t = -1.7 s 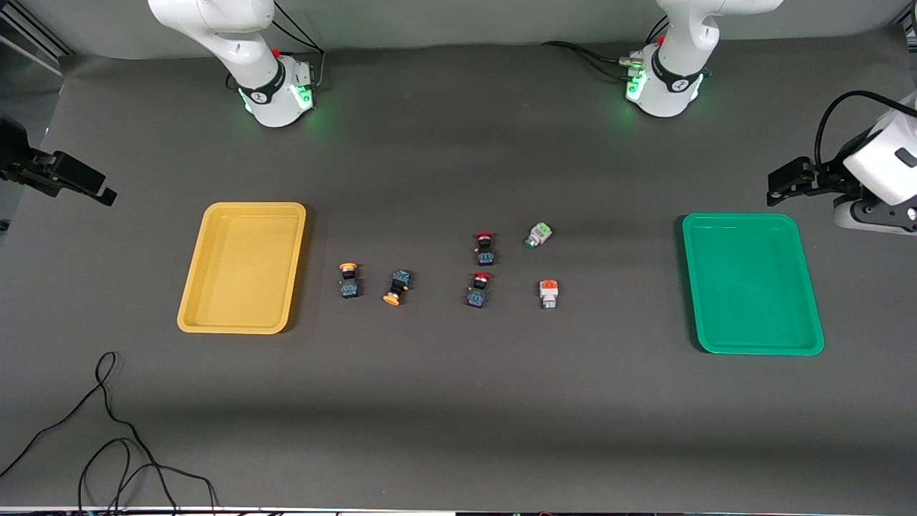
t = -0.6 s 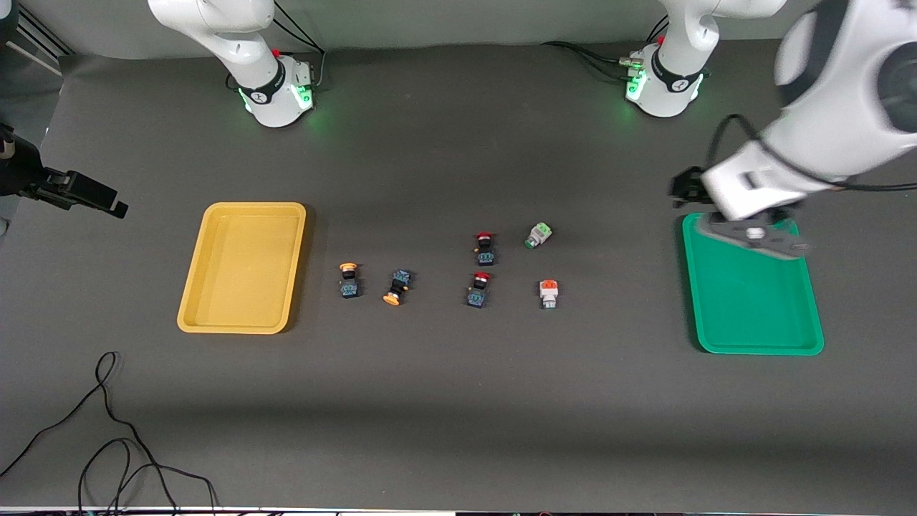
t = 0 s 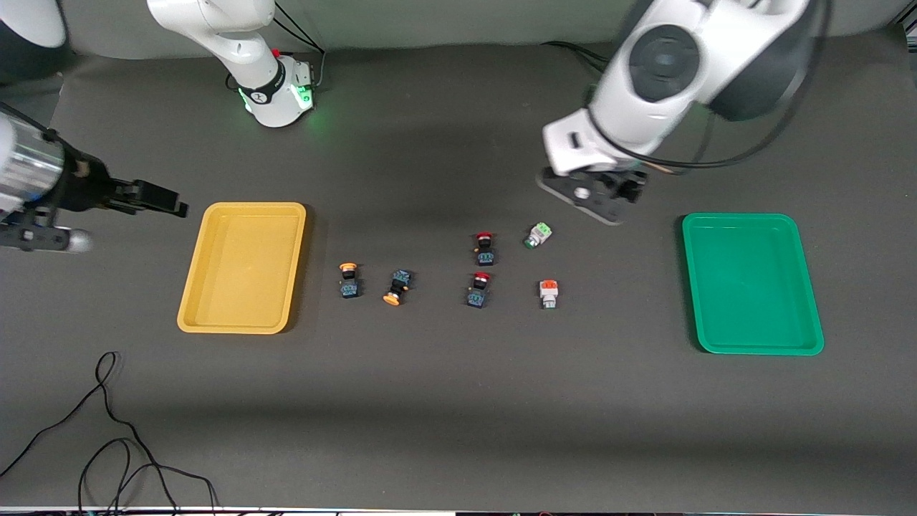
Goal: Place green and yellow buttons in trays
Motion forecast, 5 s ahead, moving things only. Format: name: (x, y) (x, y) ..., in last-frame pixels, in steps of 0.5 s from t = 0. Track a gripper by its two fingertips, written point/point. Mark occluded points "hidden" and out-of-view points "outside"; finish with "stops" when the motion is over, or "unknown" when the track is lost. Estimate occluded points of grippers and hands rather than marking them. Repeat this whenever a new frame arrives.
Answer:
yellow-capped black button: (348, 280) (348, 280) (348, 280) (348, 280) (348, 280) (341, 278) (254, 269) (250, 269) (260, 270) stops
green and white button: (539, 234) (539, 234) hidden hidden hidden hidden hidden (777, 251) (753, 262) (724, 277) (724, 277)
robot's left gripper: (563, 171)/(609, 196) (524, 200)/(562, 220) (521, 233)/(555, 248) (527, 232)/(559, 247) (530, 230)/(557, 242) (537, 234)/(551, 239) (588, 232)/(607, 234) (747, 242)/(768, 242) (727, 270)/(745, 271) (716, 279)/(748, 281) (746, 281)/(795, 285)
robot's right gripper: (140, 209)/(186, 212) (218, 240)/(261, 241) (283, 260)/(322, 262) (312, 280)/(348, 281) (331, 289)/(362, 289) (334, 290)/(349, 290) (248, 277)/(265, 277) (244, 279)/(260, 279) (255, 279)/(273, 278) (253, 268)/(289, 269) (304, 261)/(343, 271)

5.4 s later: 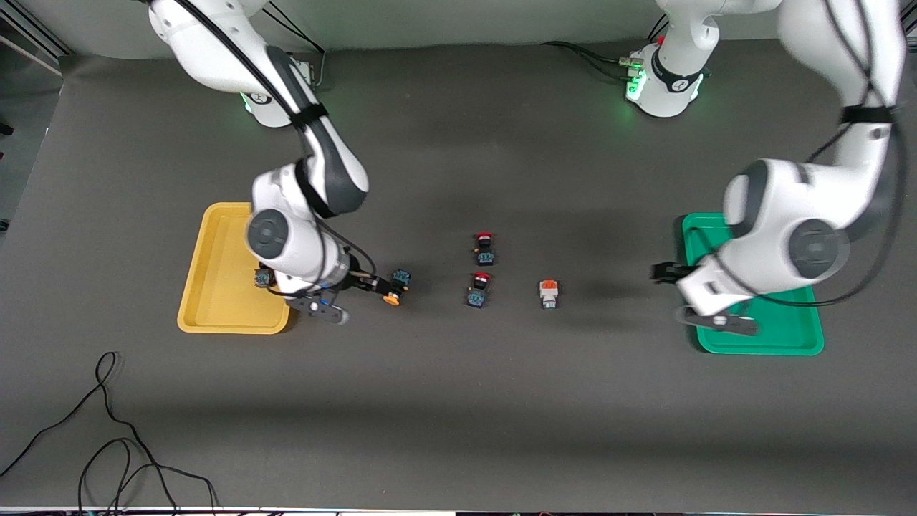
yellow-capped black button: (397, 287) (397, 287) (385, 283) (373, 280) (293, 266) (222, 262) (219, 267) (230, 274) stops
white button with orange end: (549, 292) (549, 292) hidden hidden hidden (699, 269) (723, 272) (750, 275) (761, 277) stops
robot's left gripper: (658, 280)/(702, 288) (556, 263)/(598, 269) (533, 285)/(571, 284) (535, 291)/(564, 290) (545, 293)/(562, 292) (658, 264)/(678, 263) (783, 266)/(803, 267) (753, 275)/(771, 276) (786, 267)/(832, 271) (832, 225)/(888, 227) (762, 209)/(822, 218)
robot's right gripper: (350, 279)/(384, 290) (371, 286)/(405, 296) (377, 292)/(404, 302) (374, 296)/(388, 301) (274, 279)/(292, 279) (209, 279)/(226, 275) (215, 279)/(230, 275) (221, 284)/(237, 279) (217, 285)/(240, 279) (228, 271)/(250, 267) (205, 237)/(235, 235)

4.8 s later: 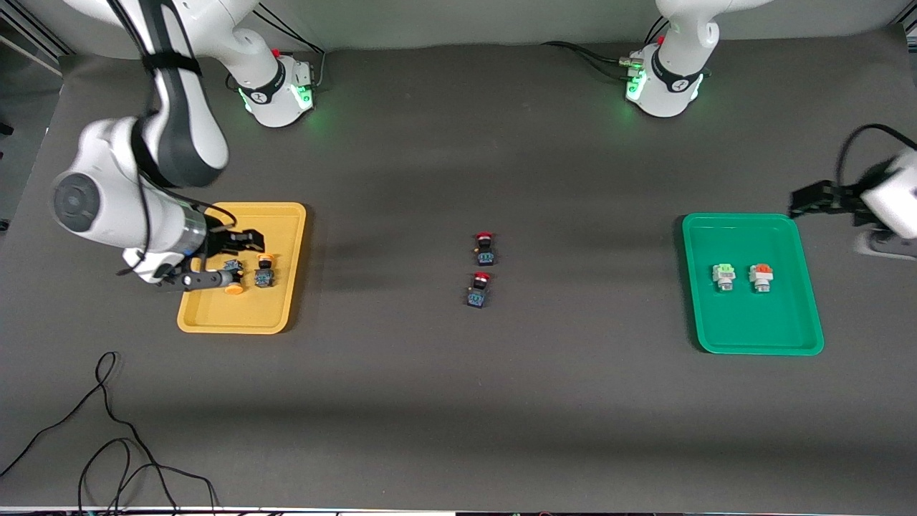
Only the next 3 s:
robot's left gripper: (794, 213)/(853, 219) (754, 207)/(814, 216) (768, 197)/(829, 205) (773, 193)/(834, 201) (772, 192)/(833, 201) (774, 187)/(836, 195) (777, 181)/(839, 189)
robot's right gripper: (237, 251)/(261, 248) (137, 212)/(179, 210) (96, 200)/(151, 201) (95, 200)/(150, 201) (90, 203)/(144, 204) (67, 197)/(119, 199) (45, 183)/(100, 185)

